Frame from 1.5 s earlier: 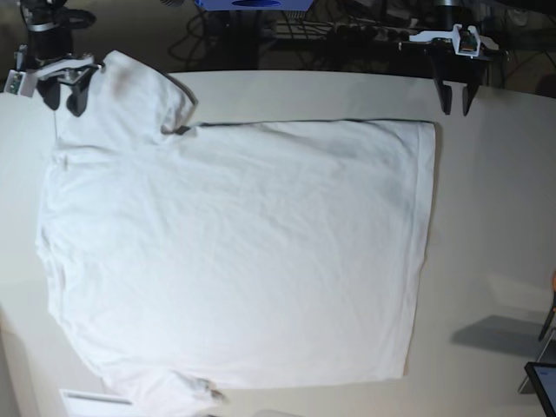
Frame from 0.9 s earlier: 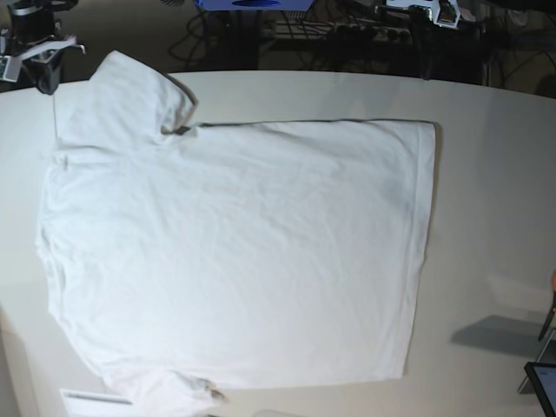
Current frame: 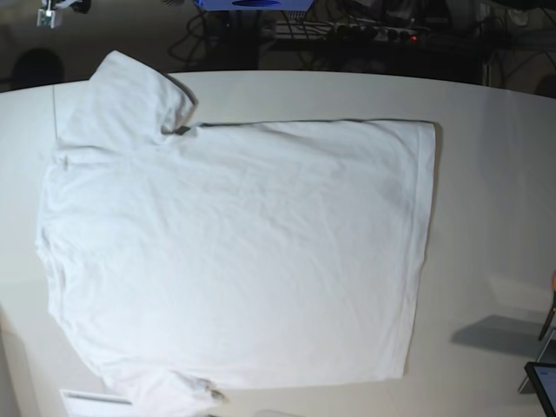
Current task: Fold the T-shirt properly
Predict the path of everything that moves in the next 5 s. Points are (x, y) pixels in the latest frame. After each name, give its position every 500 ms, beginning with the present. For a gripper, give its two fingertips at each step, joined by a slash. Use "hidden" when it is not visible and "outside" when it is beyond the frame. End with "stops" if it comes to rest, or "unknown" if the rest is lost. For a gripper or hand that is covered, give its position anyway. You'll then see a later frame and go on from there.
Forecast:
left gripper: outside outside outside (58, 87)/(81, 94) (64, 100)/(87, 107) (72, 106)/(97, 112) (84, 106)/(111, 112) (93, 103)/(109, 107) (99, 102)/(109, 104) stops
right gripper: outside outside outside (443, 90)/(457, 92) (444, 94)/(457, 95) (447, 103)/(460, 104) (445, 117)/(458, 115) (431, 119)/(447, 114) (420, 125)/(437, 119) (417, 130)/(434, 123) (409, 133)/(421, 125)

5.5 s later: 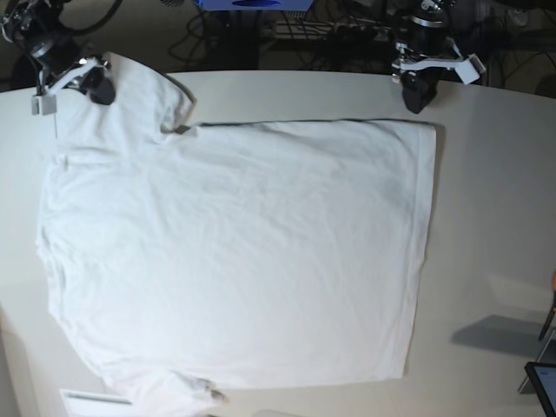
white T-shirt: (227, 246) (227, 246) (227, 246) (227, 246) (227, 246) (230, 242) (233, 236) (237, 228) (239, 227) (239, 239) (240, 248)
left gripper: (99, 102)/(109, 104) (99, 102)/(109, 104) (99, 102)/(109, 104) (99, 102)/(109, 104) (99, 102)/(109, 104) (99, 101)/(108, 104) (91, 105)/(100, 107) (72, 114)/(79, 116) (63, 136)/(69, 137) (67, 172)/(74, 172) (67, 184)/(74, 184)
right gripper: (414, 112)/(422, 108) (463, 118)/(469, 116) (466, 119)/(472, 118) (449, 127)/(456, 126) (423, 144)/(431, 142) (422, 140)/(430, 139) (431, 135)/(438, 134) (446, 135)/(452, 134) (456, 141)/(461, 140) (459, 156)/(464, 155) (460, 175)/(465, 174)

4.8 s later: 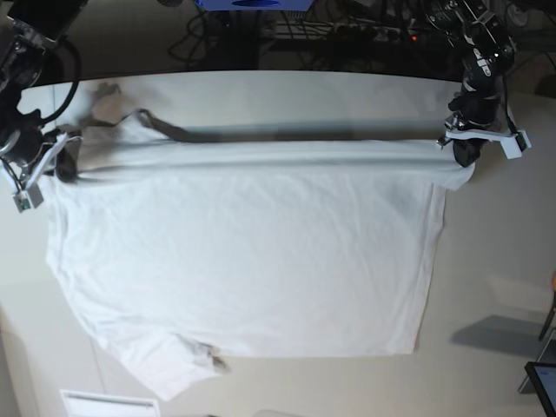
white T-shirt: (241, 246) (238, 252) (235, 255) stops
left gripper: (65, 180)/(72, 180) (69, 191)/(76, 191) (78, 184)/(86, 183) (69, 182)/(86, 177) (61, 180)/(86, 171) (56, 175)/(87, 162) (67, 168)/(82, 162) (73, 179)/(81, 176) (73, 216)/(80, 213) (94, 251)/(102, 248) (106, 260)/(114, 258)
right gripper: (462, 166)/(467, 165) (457, 189)/(462, 188) (455, 214)/(461, 213) (450, 216)/(456, 216) (445, 219)/(451, 218) (442, 221)/(448, 220) (445, 221)/(451, 220) (447, 223)/(453, 222) (448, 225)/(454, 224) (444, 230)/(450, 229) (444, 238)/(450, 236)

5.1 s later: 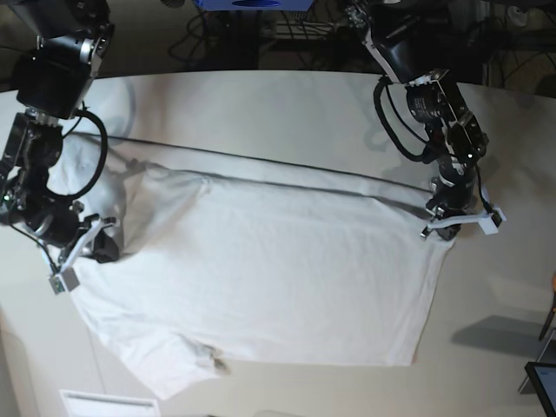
left gripper: (107, 262)/(116, 259) (107, 273)/(116, 271) (107, 281)/(116, 278) (109, 281)/(118, 278) (108, 288)/(116, 286) (99, 291)/(107, 288) (83, 286)/(93, 286) (44, 272)/(65, 282) (103, 230)/(120, 231) (169, 202)/(183, 193) (197, 195)/(211, 189)
right gripper: (445, 239)/(451, 237) (440, 239)/(446, 238) (437, 237)/(444, 237) (437, 244)/(444, 244) (432, 258)/(439, 259) (434, 269)/(441, 270) (448, 271)/(454, 271) (466, 265)/(473, 266) (470, 230)/(475, 230) (462, 187)/(467, 187) (460, 172)/(464, 171)

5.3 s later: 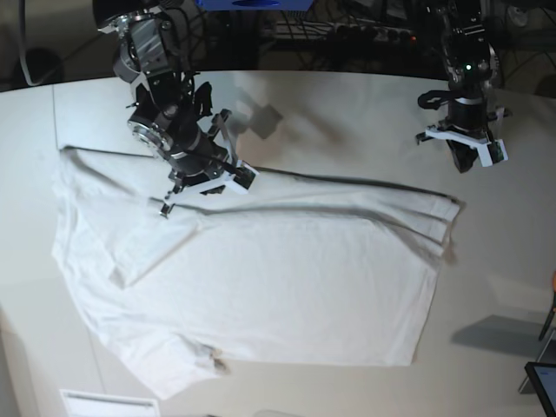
left gripper: (209, 193)/(222, 189) (265, 211)/(280, 213) (297, 213)/(311, 212) (296, 214)/(307, 213) (295, 215)/(304, 214) (294, 218)/(301, 217) (293, 231)/(300, 229) (289, 249)/(297, 247) (284, 265)/(295, 263) (270, 290)/(283, 290) (251, 297)/(266, 301)
right gripper: (461, 172)/(466, 171) (477, 147)/(481, 146) (477, 147)/(481, 146) (477, 147)/(481, 146) (476, 147)/(481, 147) (476, 148)/(480, 147) (475, 147)/(479, 146) (473, 145)/(477, 144) (474, 149)/(478, 148) (459, 177)/(464, 176) (442, 218)/(447, 217)

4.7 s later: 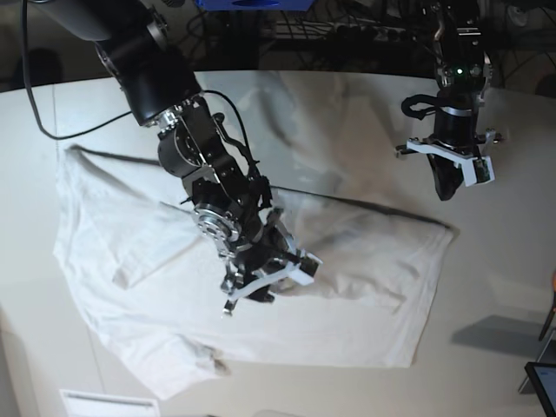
left gripper: (256, 298)/(270, 300) (247, 297)/(263, 301) (89, 281)/(102, 280) (86, 242)/(100, 240) (78, 244)/(93, 242) (76, 238)/(93, 237) (77, 235)/(95, 235) (81, 258)/(98, 256) (119, 227)/(129, 230) (88, 191)/(94, 192) (80, 133)/(85, 133)
right gripper: (442, 200)/(447, 199) (441, 230)/(447, 229) (470, 262)/(475, 262) (436, 236)/(442, 236) (459, 207)/(465, 207) (473, 227)/(480, 227) (437, 270)/(446, 271) (425, 262)/(433, 263) (459, 248)/(464, 248) (463, 194)/(467, 194) (403, 152)/(407, 152)

